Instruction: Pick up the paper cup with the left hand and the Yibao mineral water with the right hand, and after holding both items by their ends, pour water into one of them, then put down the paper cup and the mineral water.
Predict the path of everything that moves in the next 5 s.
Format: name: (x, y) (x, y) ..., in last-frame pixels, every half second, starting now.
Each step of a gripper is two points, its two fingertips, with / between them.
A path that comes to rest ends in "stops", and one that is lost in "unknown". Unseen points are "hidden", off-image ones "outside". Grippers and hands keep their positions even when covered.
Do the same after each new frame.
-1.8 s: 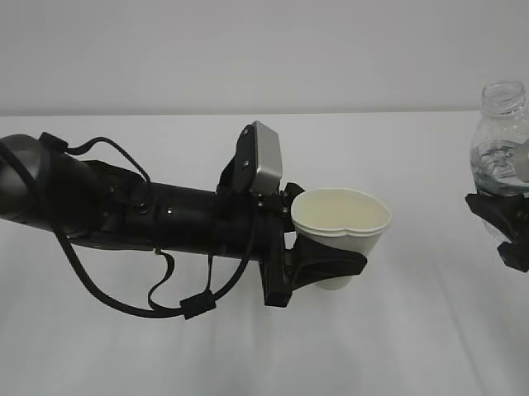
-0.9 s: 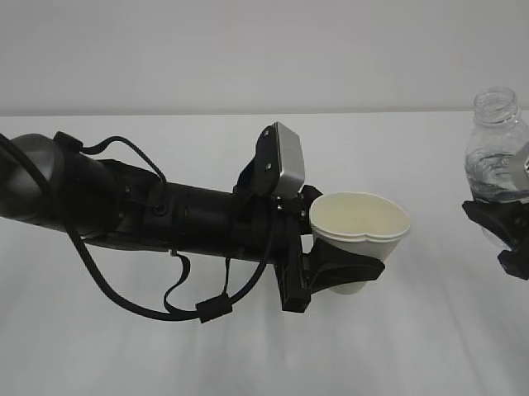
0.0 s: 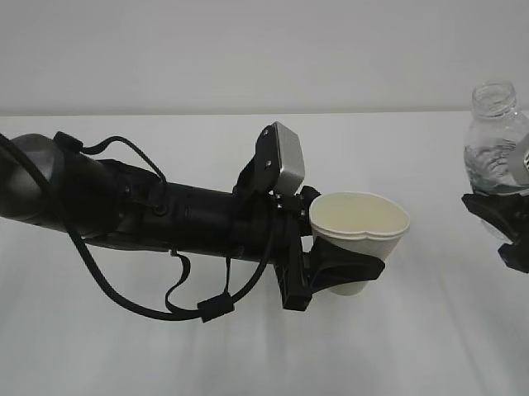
white paper cup: (357, 238) (361, 231) (374, 237) (389, 231) (388, 231) (388, 231) (388, 231) (389, 232) (392, 233) (400, 233) (402, 233)
clear plastic water bottle: (499, 165) (495, 174) (496, 180) (497, 184) (498, 186) (499, 178) (498, 178) (497, 181) (497, 183) (497, 186) (497, 190)
robot's left gripper: (365, 233)/(378, 266) (368, 226)/(381, 259) (383, 235)/(396, 270) (394, 225)/(408, 260) (393, 225)/(407, 260) (393, 225)/(407, 260) (393, 225)/(407, 260) (393, 225)/(407, 260) (396, 227)/(410, 263) (407, 227)/(421, 263) (407, 227)/(421, 263)
robot's right gripper: (471, 201)/(500, 168) (469, 210)/(494, 174) (473, 215)/(496, 176) (480, 218)/(501, 179) (481, 222)/(499, 181) (485, 207)/(504, 166) (486, 211)/(502, 168) (487, 213)/(501, 170) (490, 215)/(502, 171) (495, 217)/(506, 173) (501, 219)/(509, 174)

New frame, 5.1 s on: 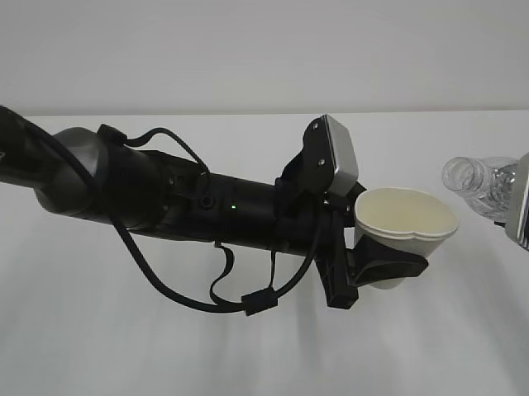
clear plastic water bottle: (498, 191) (495, 171) (490, 166) (486, 163) (484, 165) (482, 167) stops
robot's right gripper: (502, 218)/(510, 174) (504, 198)/(511, 152) (496, 188)/(504, 143) (500, 187)/(507, 142) (500, 187)/(506, 142) (493, 188)/(495, 142) (495, 187)/(498, 141) (500, 185)/(503, 139) (501, 185)/(503, 139) (497, 184)/(498, 138) (500, 182)/(500, 136)

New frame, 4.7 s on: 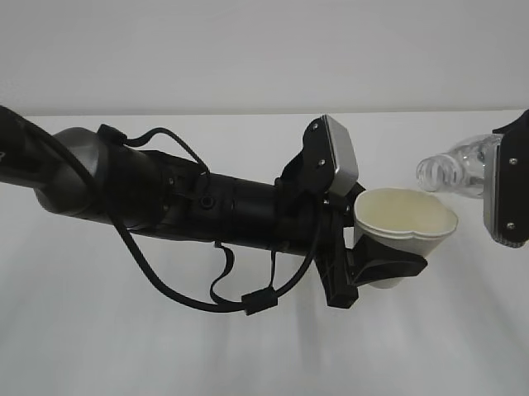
robot's right gripper: (498, 182)/(499, 136) (500, 182)/(500, 136) (501, 180)/(499, 134) (502, 177)/(499, 131) (503, 177)/(500, 131) (504, 176)/(501, 131) (505, 176)/(501, 131) (506, 176)/(502, 130) (507, 175)/(502, 130) stops

